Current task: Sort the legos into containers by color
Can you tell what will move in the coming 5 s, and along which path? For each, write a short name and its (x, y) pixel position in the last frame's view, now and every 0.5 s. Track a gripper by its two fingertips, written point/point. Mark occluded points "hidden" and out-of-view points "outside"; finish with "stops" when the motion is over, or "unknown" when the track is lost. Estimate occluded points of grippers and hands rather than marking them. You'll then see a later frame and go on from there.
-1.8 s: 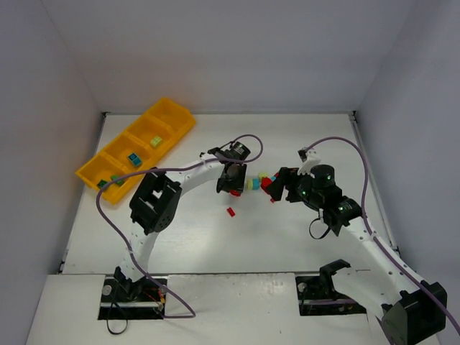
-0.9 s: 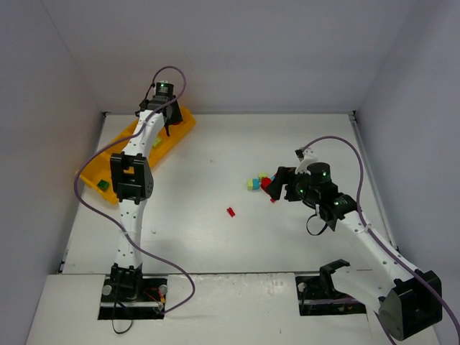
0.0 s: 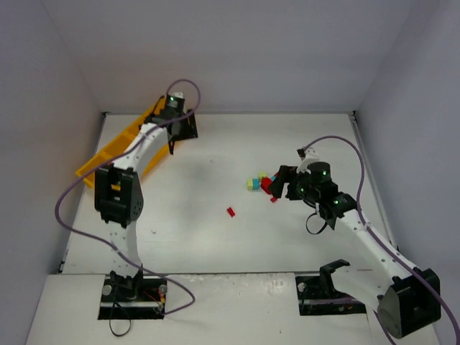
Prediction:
small narrow red lego: (231, 212) (231, 212) (230, 212) (230, 212) (215, 168) hidden hidden hidden (172, 119) stops
robot's left gripper: (180, 139)/(196, 137) (216, 198)/(232, 198) (225, 211)/(236, 209) (228, 212)/(232, 212) (216, 181)/(219, 181) (177, 112)/(180, 112) (162, 110)/(166, 109) (167, 111)/(175, 109) (210, 140)/(219, 139) (219, 167)/(235, 167) (264, 182)/(276, 189)
robot's right gripper: (269, 187)/(287, 186) (275, 184)/(294, 185) (277, 186)/(295, 186) (278, 189)/(296, 189) (277, 188)/(295, 188) (270, 187)/(287, 185) (268, 189)/(285, 188) (267, 190)/(285, 190) (272, 188)/(285, 188) (271, 187)/(285, 188) (309, 185)/(320, 192)

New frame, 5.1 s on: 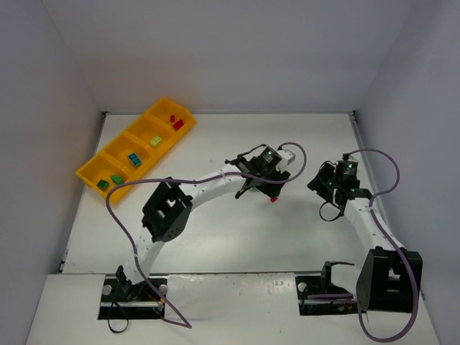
tiny red lego: (274, 199) hidden hidden hidden hidden hidden hidden hidden (172, 125) stops
robot's left gripper: (268, 188)/(278, 195) (269, 198)/(278, 206) (273, 199)/(276, 202) (259, 184)/(261, 185) (183, 112)/(186, 113) (178, 106)/(181, 106) (169, 113)/(174, 113) (177, 115)/(186, 114) (222, 155)/(233, 154) (243, 152)/(254, 155) (254, 168)/(265, 172)
robot's right gripper: (309, 185)/(320, 193) (307, 186)/(318, 194) (306, 187)/(317, 194) (306, 187)/(317, 194) (306, 186)/(317, 192) (304, 186)/(315, 192) (304, 187)/(315, 192) (303, 186)/(315, 191) (290, 184)/(302, 188) (287, 177)/(299, 180) (289, 182)/(301, 184)

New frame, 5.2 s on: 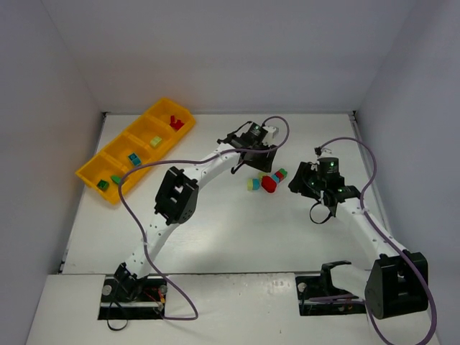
small lime lego: (262, 176) (262, 176) hidden hidden hidden hidden hidden (147, 141) hidden hidden hidden
robot's left gripper: (258, 167)/(269, 171) (262, 170)/(273, 174) (257, 174)/(265, 177) (245, 170)/(252, 172) (164, 117)/(171, 117) (149, 123)/(156, 122) (148, 128)/(156, 127) (145, 125)/(157, 124) (184, 131)/(201, 130) (202, 162)/(218, 161) (196, 159)/(212, 158)
robot's right gripper: (290, 185)/(302, 188) (293, 187)/(304, 191) (293, 190)/(304, 194) (293, 190)/(304, 193) (293, 190)/(305, 193) (293, 190)/(305, 194) (293, 190)/(305, 193) (291, 186)/(304, 189) (274, 170)/(286, 170) (259, 169)/(273, 168) (251, 177)/(263, 166)

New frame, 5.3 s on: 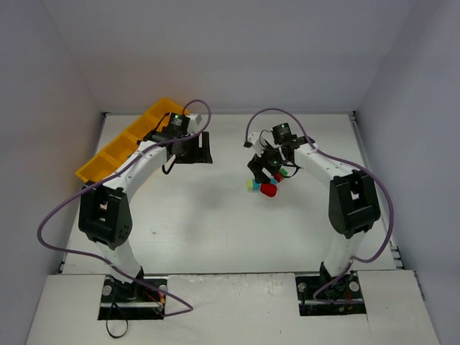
lime square lego brick: (249, 185) (249, 185) (249, 185) hidden (242, 180) (242, 181) (241, 179) (241, 178) (240, 174) (239, 163) (238, 151)
robot's left gripper: (194, 161)/(210, 161) (193, 164)/(210, 163) (194, 168)/(210, 167) (194, 170)/(210, 168) (214, 173)/(227, 169) (233, 169)/(243, 164) (236, 177)/(246, 173) (239, 175)/(246, 172) (241, 175)/(245, 173) (242, 173)/(246, 171) (234, 150)/(237, 149)
robot's right gripper: (256, 182)/(265, 167) (255, 195)/(261, 179) (254, 193)/(258, 180) (252, 189)/(254, 182) (249, 187)/(252, 180) (243, 185)/(247, 178) (243, 184)/(246, 176) (242, 183)/(245, 175) (242, 183)/(245, 176) (244, 186)/(253, 167) (255, 163)/(265, 152)

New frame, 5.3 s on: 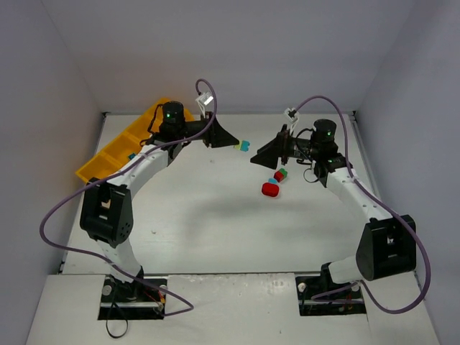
lime square lego brick: (238, 145) (240, 146) (243, 146) (237, 146) (228, 144) (174, 128) (155, 133) (155, 145) (155, 146) hidden (155, 146)
cyan square lego brick: (245, 146) (248, 146) (249, 147) (255, 148) (262, 149) (263, 153) (264, 156) (262, 160) (253, 165) (257, 163) (255, 168)
robot's left gripper: (236, 140)/(238, 141) (239, 139)/(241, 140) (242, 141)/(244, 143) (242, 143)/(243, 144) (225, 139)/(227, 140) (161, 116)/(167, 115) (144, 134)/(155, 134) (150, 124)/(166, 122) (228, 139)/(242, 138) (242, 153)/(254, 152) (249, 164)/(260, 163)
robot's right gripper: (251, 159)/(257, 151) (249, 153)/(254, 147) (247, 150)/(251, 145) (247, 150)/(249, 147) (258, 152)/(260, 149) (259, 156)/(261, 154) (262, 158)/(264, 155) (261, 161)/(264, 157) (251, 166)/(256, 159) (253, 166)/(258, 159) (251, 171)/(255, 163)

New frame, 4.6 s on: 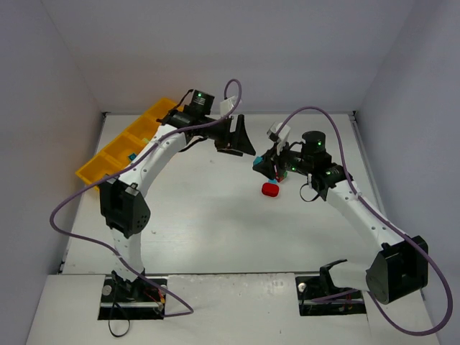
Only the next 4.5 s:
cyan square lego brick: (258, 162) (255, 168) (254, 171) (248, 194) (247, 225) (250, 245) (252, 251) (252, 251) hidden hidden
robot's left gripper: (243, 155)/(255, 153) (249, 164)/(260, 163) (255, 170)/(262, 169) (257, 170)/(261, 170) (235, 160)/(238, 159) (225, 202)/(235, 205) (246, 220)/(256, 232) (251, 235)/(257, 250) (251, 240)/(255, 256) (251, 240)/(253, 247)
robot's right gripper: (253, 167)/(258, 160) (251, 171)/(255, 164) (250, 174)/(254, 166) (249, 176)/(254, 166) (247, 178)/(261, 158) (284, 162)/(304, 160) (301, 169)/(321, 179) (303, 175)/(321, 187) stops

